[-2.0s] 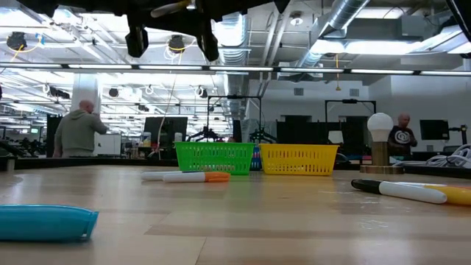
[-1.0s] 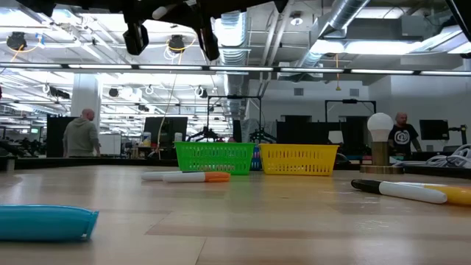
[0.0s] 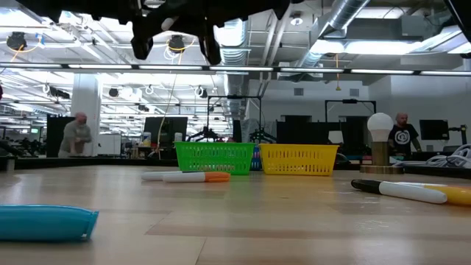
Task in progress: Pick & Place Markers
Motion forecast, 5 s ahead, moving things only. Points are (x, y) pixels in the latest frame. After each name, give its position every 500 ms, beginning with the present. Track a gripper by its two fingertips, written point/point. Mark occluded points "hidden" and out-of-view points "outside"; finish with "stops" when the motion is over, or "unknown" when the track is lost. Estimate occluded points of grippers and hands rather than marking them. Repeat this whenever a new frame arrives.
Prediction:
white-barrelled marker: (174, 18) (209, 77) (244, 135) hidden hidden hidden hidden hidden hidden hidden hidden
robot's left gripper: (189, 20)/(188, 0) (192, 41)/(195, 19) (191, 45)/(195, 25) (192, 50)/(196, 29) (180, 98)/(185, 76) (130, 91)/(127, 62) (103, 62)/(92, 39) (111, 57)/(100, 35) (108, 58)/(97, 36) (100, 80)/(89, 56) (104, 74)/(92, 50)
robot's right gripper: (150, 23)/(151, 26) (169, 52)/(170, 54) (207, 102)/(207, 102) (212, 106)/(212, 106) (206, 102)/(207, 103) (198, 82)/(198, 82) (231, 64)/(231, 64) (357, 101)/(357, 101) (354, 156)/(354, 156) (381, 99)/(381, 99) (461, 101)/(461, 101)

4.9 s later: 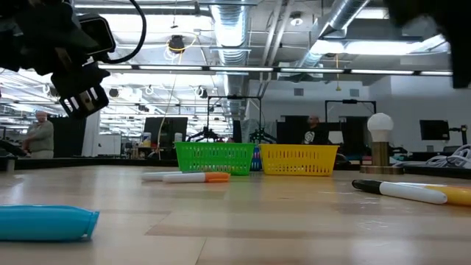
robot's left gripper: (105, 75)/(94, 50) (104, 74)/(93, 50) (108, 76)/(98, 53) (108, 78)/(97, 54) (106, 80)/(95, 56) (102, 80)/(90, 56) (103, 81)/(91, 58) stops
robot's right gripper: (463, 87)/(463, 87) (433, 146)/(433, 146) (416, 151)/(427, 158) (395, 151)/(410, 160) (381, 149)/(396, 159) (408, 189)/(428, 195) (409, 175)/(429, 181) (406, 182)/(424, 187) (412, 184)/(430, 188) (418, 192)/(436, 195) (435, 200)/(441, 200)

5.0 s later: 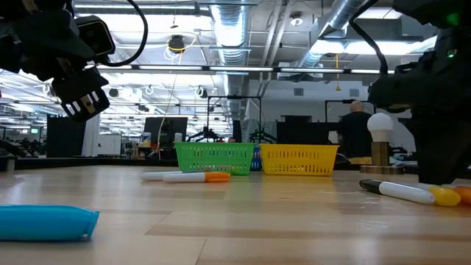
orange-capped marker: (454, 192) (454, 192) (455, 192) (456, 192) (460, 193) hidden hidden (442, 125) (297, 102) (232, 96) (216, 67)
robot's left gripper: (104, 83)/(92, 60) (103, 84)/(92, 61) (105, 84)/(93, 62) (105, 84)/(93, 62) (105, 84)/(93, 62) (105, 84)/(93, 62) (106, 86)/(94, 64) (113, 88)/(104, 67) (133, 96)/(129, 78) (160, 79)/(162, 65) (181, 44)/(180, 28)
robot's right gripper: (435, 200)/(441, 200) (442, 195)/(443, 195) (442, 193)/(461, 196) (450, 194)/outside (462, 196)/outside outside outside (443, 146)/(446, 148) (278, 97)/(280, 100) (215, 78)/(216, 80) (204, 45)/(205, 47)

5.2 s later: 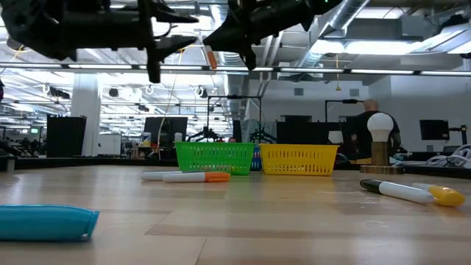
orange-capped marker: (210, 55) (210, 54) (206, 49) (202, 45) (202, 45) (204, 52) (214, 82) (216, 117) (214, 130) hidden hidden
robot's left gripper: (198, 37)/(198, 21) (209, 60)/(210, 47) (209, 54)/(210, 42) (209, 49)/(209, 37) (209, 43)/(209, 40) (209, 46)/(209, 42) (205, 81)/(207, 79) (223, 121)/(225, 119) (220, 130)/(225, 127) (218, 99)/(222, 85) outside
robot's right gripper: (204, 44)/(205, 47) (203, 41)/(204, 44) (200, 35)/(201, 39) (195, 27)/(195, 31) (195, 30)/(196, 35) (202, 31)/(205, 45) (261, 89)/(268, 94) (282, 101)/(289, 104) (281, 96)/(289, 98) (292, 95)/(300, 97) (292, 77)/(309, 88)

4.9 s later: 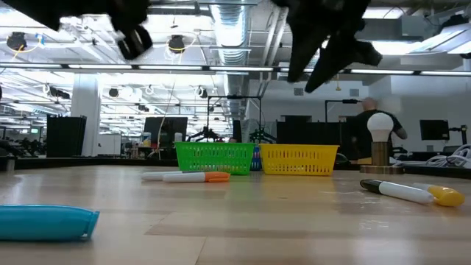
yellow-capped marker: (439, 194) (439, 194) (439, 194) (439, 194) (439, 194) (439, 194) (439, 194) (440, 194) (454, 168) (322, 79) hidden
robot's left gripper: outside outside outside outside outside outside (104, 3)/outside outside outside outside outside
robot's right gripper: (292, 86)/(306, 94) (313, 65)/(336, 84) (421, 166)/(461, 174) (414, 169)/(449, 173) (394, 168)/(426, 171) (417, 176)/(451, 176) (413, 183)/(447, 182) (433, 212)/(461, 210) (440, 186)/(447, 184) (324, 97)/(329, 98) outside

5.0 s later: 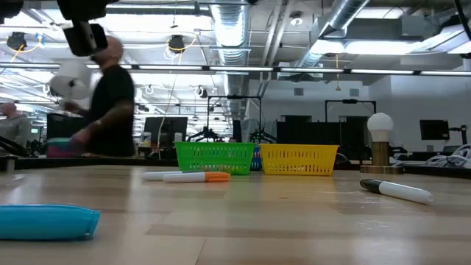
yellow-capped marker: hidden hidden hidden hidden hidden hidden (157, 2) (163, 7) (172, 26) (194, 70) (220, 105)
robot's left gripper: outside outside outside outside outside outside (168, 5)/outside (174, 14)/(174, 7) (178, 26)/(179, 20) (206, 72)/(208, 67) (226, 110)/(229, 107)
robot's right gripper: outside outside outside outside outside outside outside/(155, 9) outside/(166, 10) (194, 8)/(208, 27) (263, 30)/(274, 35) (287, 55)/(294, 52)

